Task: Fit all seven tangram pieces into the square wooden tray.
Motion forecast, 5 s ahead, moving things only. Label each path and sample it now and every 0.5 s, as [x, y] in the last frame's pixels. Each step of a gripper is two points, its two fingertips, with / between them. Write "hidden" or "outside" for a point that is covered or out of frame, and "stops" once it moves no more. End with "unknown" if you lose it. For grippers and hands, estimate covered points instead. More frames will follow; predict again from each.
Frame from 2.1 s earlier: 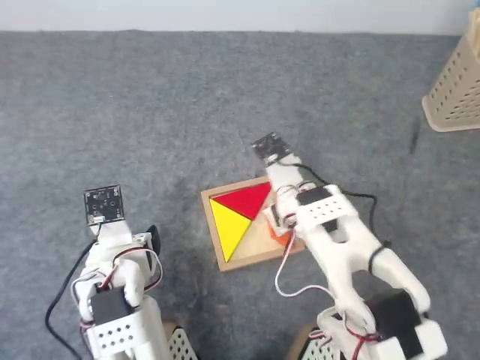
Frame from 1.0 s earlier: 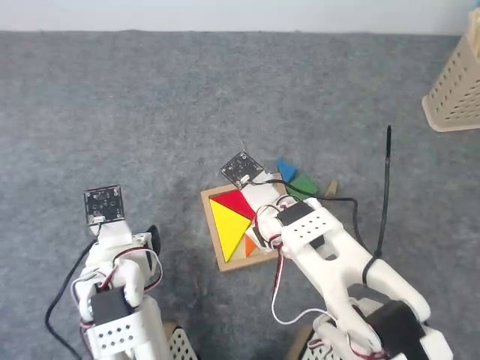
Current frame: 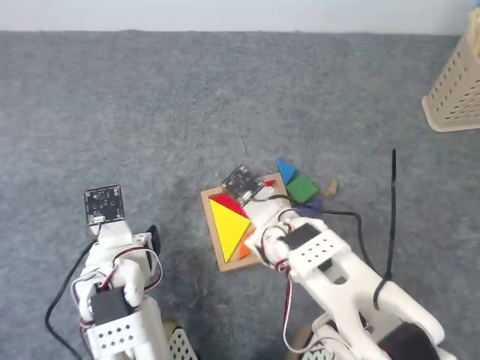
right gripper: [256, 241]/[268, 232] [252, 252]/[262, 243] [248, 255]/[257, 246] [251, 254]/[260, 246] [258, 252]/[267, 244] [251, 256]/[259, 248] [265, 237]/[275, 229] [313, 212]/[325, 207] [330, 187]/[342, 183] [305, 175]/[317, 169] [299, 183]/[312, 176]

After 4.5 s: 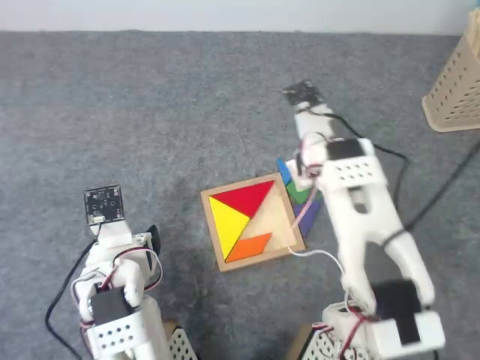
small tan triangle: hidden hidden hidden hidden hidden hidden hidden [337, 205] hidden hidden [247, 232]
right gripper: [305, 175]/[317, 169] [299, 183]/[312, 176] [293, 190]/[307, 183] [295, 197]/[310, 189] [324, 199]/[343, 193] [324, 204]/[344, 197] [324, 203]/[342, 196] [328, 204]/[343, 201] [316, 195]/[331, 192] [254, 217]/[268, 212] [243, 225]/[258, 224]

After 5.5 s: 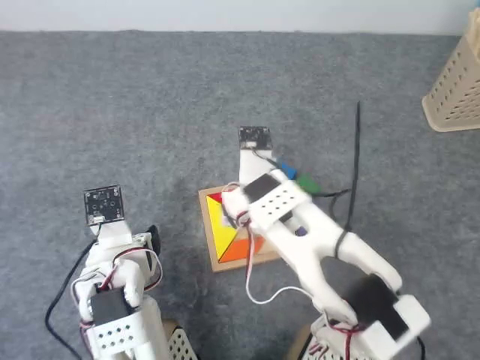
right gripper: [242, 220]/[260, 220] [260, 228]/[272, 219] [258, 237]/[269, 228] [251, 238]/[260, 229] [249, 236]/[258, 226] [248, 232]/[257, 223] [244, 240]/[253, 230] [262, 224]/[272, 216] [294, 200]/[312, 191] [295, 199]/[319, 182] [294, 198]/[320, 180]

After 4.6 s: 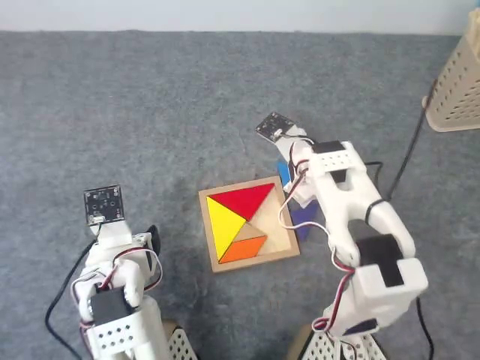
right gripper: [294, 200]/[319, 182] [294, 197]/[320, 180] [295, 195]/[320, 179] [296, 195]/[318, 179] [288, 199]/[308, 183] [255, 219]/[272, 201] [256, 224]/[274, 206] [258, 229]/[275, 211] [257, 229]/[275, 210] [255, 226]/[276, 206] [252, 223]/[276, 201]

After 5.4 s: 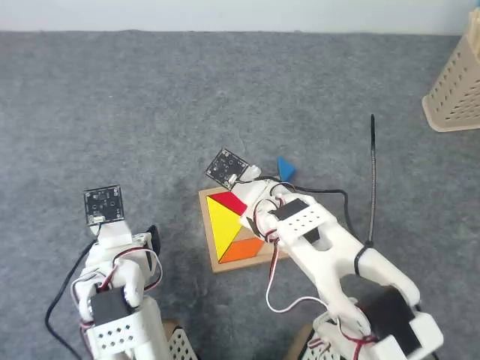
small blue triangle: [286, 169] [286, 169] [287, 175] [297, 181] hidden hidden hidden hidden hidden hidden [292, 182]
right gripper: [253, 227]/[277, 205] [283, 164]/[309, 148] [276, 175]/[301, 163] [287, 174]/[310, 165] [294, 178]/[315, 170] [298, 182]/[318, 174] [294, 183]/[313, 175] [287, 186]/[305, 179] [286, 186]/[303, 179] [285, 184]/[302, 178] [283, 179]/[300, 172]

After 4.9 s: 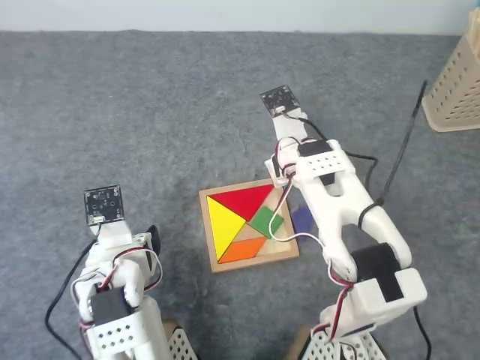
small blue triangle: [292, 182] hidden hidden hidden [299, 184] [294, 194] [291, 200] [283, 200] [281, 200] [285, 200] [285, 200]
right gripper: [283, 178]/[299, 171] [284, 184]/[301, 176] [286, 188]/[302, 180] [285, 188]/[302, 179] [287, 187]/[303, 178] [284, 194]/[300, 186] [281, 198]/[297, 191] [273, 199]/[290, 192] [272, 200]/[289, 192] [276, 198]/[293, 191] [276, 198]/[293, 191]

